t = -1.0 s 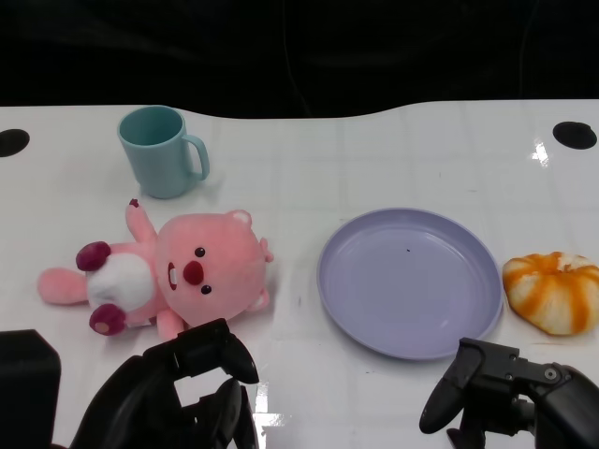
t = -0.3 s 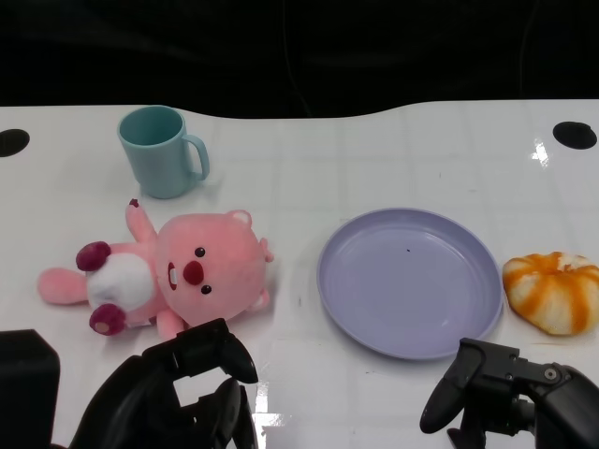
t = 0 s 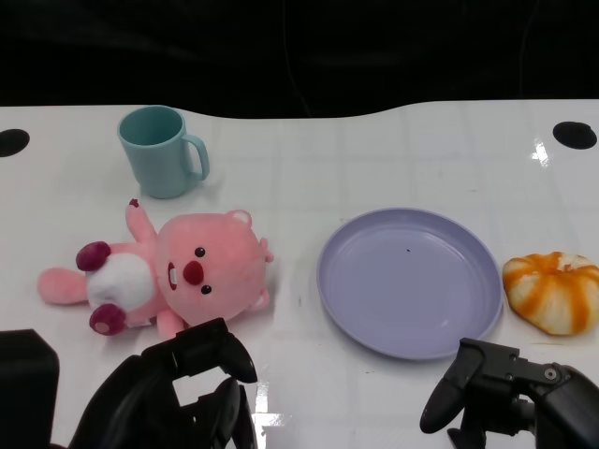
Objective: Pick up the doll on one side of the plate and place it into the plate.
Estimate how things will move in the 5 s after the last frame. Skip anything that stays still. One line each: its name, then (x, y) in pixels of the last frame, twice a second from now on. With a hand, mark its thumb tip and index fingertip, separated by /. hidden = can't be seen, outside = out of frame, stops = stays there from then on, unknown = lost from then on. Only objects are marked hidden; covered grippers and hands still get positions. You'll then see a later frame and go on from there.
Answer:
pink plush doll: (168, 273) (168, 273) (168, 273) (168, 273) (168, 273) (168, 273) (169, 266) (173, 264) (179, 269) (183, 267) (214, 248)
left robot hand: (234, 381)/(254, 380) (223, 353)/(246, 339) (226, 346)/(233, 267) (194, 342)/(197, 215) (146, 326)/(168, 194) (141, 318)/(155, 208) (141, 306)/(149, 225) (146, 302)/(152, 234) (152, 305)/(159, 237) (157, 304)/(165, 231) (189, 288)/(203, 203)
right robot hand: (449, 431)/(425, 429) (447, 427)/(423, 426) (446, 419)/(421, 417) (443, 420)/(418, 418) (442, 421)/(417, 419) (440, 424)/(417, 421) (442, 429)/(419, 426) stops

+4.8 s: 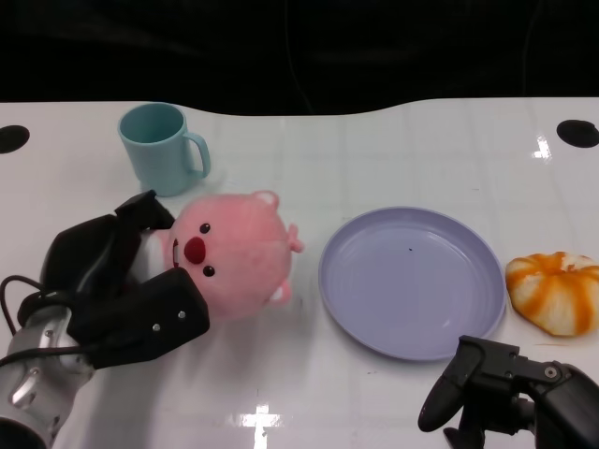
pink plush doll: (183, 259) (259, 230) (373, 224) (420, 249) (423, 255) stops
left robot hand: (159, 299)/(168, 220) (234, 270)/(255, 178) (343, 261)/(351, 180) (382, 279)/(388, 203) (387, 283)/(406, 177) (382, 275)/(406, 164) (347, 272)/(363, 168) (271, 265)/(303, 230) (236, 338)/(268, 332) (222, 371)/(249, 370) (222, 380)/(248, 382)
right robot hand: (446, 430)/(423, 427) (444, 430)/(421, 427) (434, 437)/(412, 435) (428, 438)/(405, 436) (433, 435)/(410, 432) (436, 432)/(413, 430) (434, 425)/(411, 423) (433, 422)/(409, 421) (435, 424)/(412, 422) (444, 426)/(422, 424) (447, 432)/(425, 429)

